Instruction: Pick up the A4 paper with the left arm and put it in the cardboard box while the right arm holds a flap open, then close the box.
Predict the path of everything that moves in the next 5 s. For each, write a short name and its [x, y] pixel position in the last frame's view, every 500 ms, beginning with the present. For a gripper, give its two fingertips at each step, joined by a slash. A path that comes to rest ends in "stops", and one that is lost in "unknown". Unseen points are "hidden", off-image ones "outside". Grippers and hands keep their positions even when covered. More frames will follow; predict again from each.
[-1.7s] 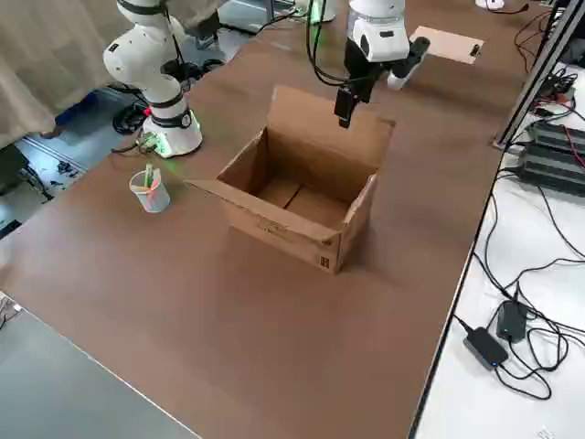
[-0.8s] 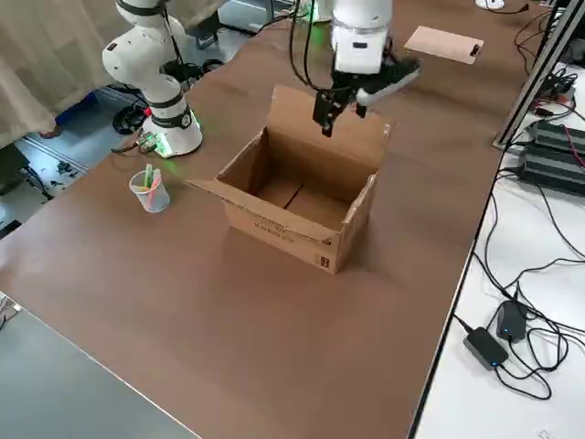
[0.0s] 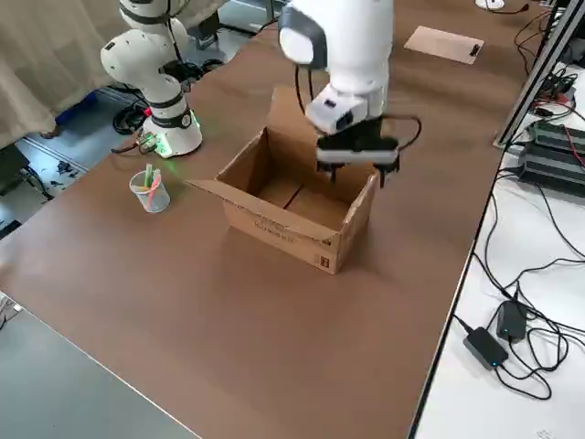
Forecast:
brown cardboard box: [300, 189] [300, 189] [300, 189] [301, 190] [302, 191] [303, 191] [305, 191] [321, 167] [337, 144] [352, 122] [367, 101]
robot's left gripper: outside outside [498, 18]/[477, 17] [491, 28]/[472, 24] [488, 35]/[469, 31] [486, 46]/[468, 41] [483, 50]/[466, 45] [480, 51]/[471, 48] [478, 50]/[475, 49] [477, 50]/[476, 50] [487, 33]/[487, 33]
robot's right gripper: [337, 182]/[380, 182] [335, 216]/[375, 221] [339, 224]/[377, 232] [332, 225]/[369, 234] [336, 229]/[363, 236] [347, 233]/[355, 236] [351, 233]/[353, 234] [363, 209]/[364, 210] [390, 172]/[391, 172] [407, 130]/[408, 131] [409, 107]/[411, 108]

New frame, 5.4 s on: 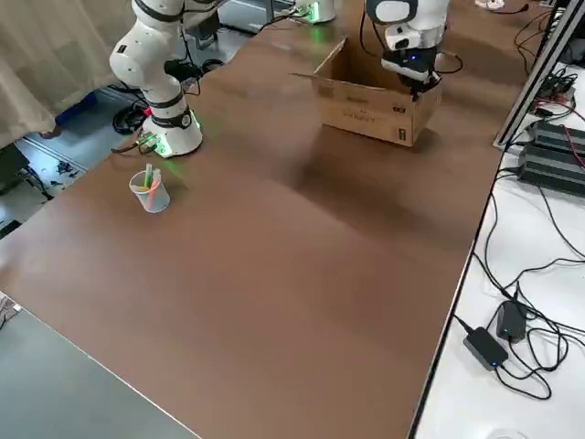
robot's left gripper: outside outside outside outside outside outside outside outside outside outside [468, 0]/[467, 1]
robot's right gripper: [414, 98]/[415, 99] [412, 102]/[414, 102] [411, 100]/[412, 101] [409, 103]/[416, 105] [403, 93]/[430, 99] [403, 59]/[432, 63] [398, 55]/[434, 57] [381, 114]/[416, 103] [370, 128]/[391, 110] [362, 134]/[379, 113] [365, 132]/[381, 111]

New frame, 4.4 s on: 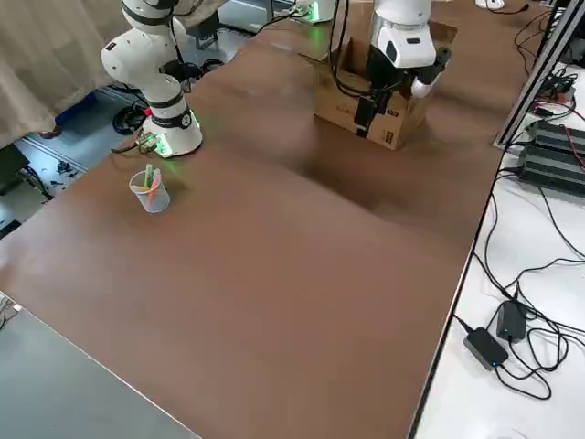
white A4 paper: hidden hidden hidden [405, 21] [401, 31] [398, 41] [393, 48] [390, 54] [389, 58] [388, 62] [387, 68]
robot's left gripper: outside [468, 0]/[467, 1] [462, 10]/[462, 10] [459, 19]/[458, 20] [455, 34]/[454, 34] [448, 42]/[447, 43] [438, 51]/[437, 52] [430, 60]/[429, 61] [425, 65]/[425, 65] [429, 67]/[428, 67] [426, 73]/[425, 73]

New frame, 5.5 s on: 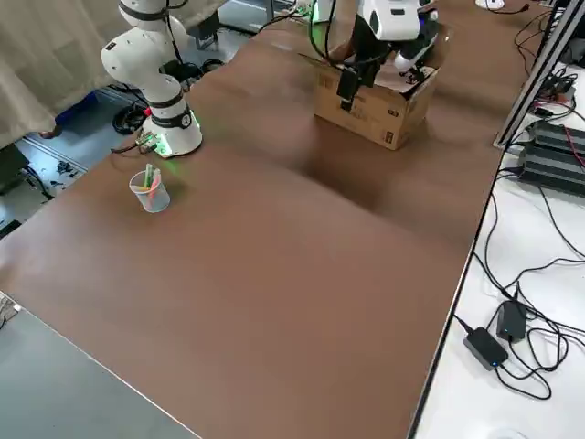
white A4 paper: [387, 75] [386, 78] [385, 82] [385, 86] [383, 92] stops
robot's left gripper: [423, 80]/[422, 80] [422, 83]/[421, 84] [428, 80]/[414, 85] [429, 80]/[411, 85] [420, 86]/[400, 89] [419, 82]/[397, 83] [424, 51]/[399, 52] [441, 16]/[418, 13] outside [458, 14]/[455, 13] [436, 44]/[436, 44]
robot's right gripper: [347, 108]/[367, 87] [335, 99]/[356, 78] [327, 99]/[351, 79] [331, 96]/[355, 77] [331, 94]/[354, 75] [324, 94]/[347, 76] [323, 94]/[347, 75] [312, 95]/[334, 76] [319, 105]/[334, 89] [305, 93]/[310, 87] [308, 89]/[309, 89]

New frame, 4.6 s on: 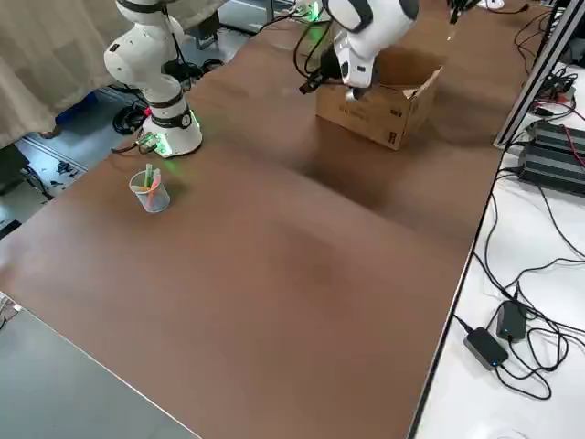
robot's left gripper: [454, 22]/[453, 22] [435, 44]/[435, 44] [433, 44]/[433, 44] [428, 52]/[427, 52] [422, 68]/[422, 68] [421, 70]/[421, 70] [421, 71]/[421, 71] [423, 66]/[423, 66] [446, 28]/[439, 28] outside outside
robot's right gripper: [303, 92]/[308, 87] [309, 87]/[309, 87] [318, 66]/[318, 66] [321, 63]/[322, 63] [327, 55]/[327, 55] [340, 42]/[340, 42] [355, 55]/[355, 55] [359, 64]/[359, 64] [360, 67]/[361, 67] stops

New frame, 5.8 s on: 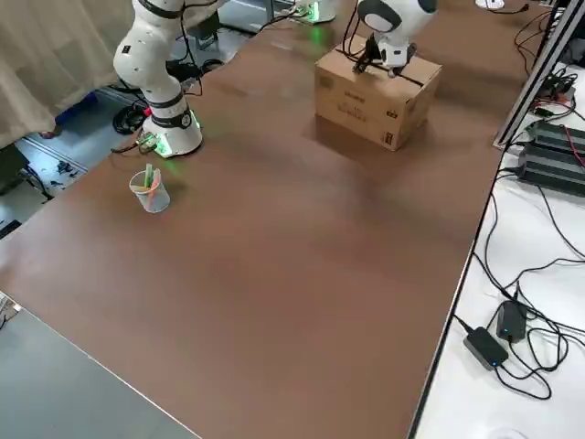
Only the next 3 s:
robot's right gripper: [356, 70]/[359, 65] [355, 52]/[361, 43] [366, 67]/[379, 54] [369, 93]/[394, 77] [351, 113]/[375, 92] [341, 102]/[365, 82] [324, 77]/[349, 58]

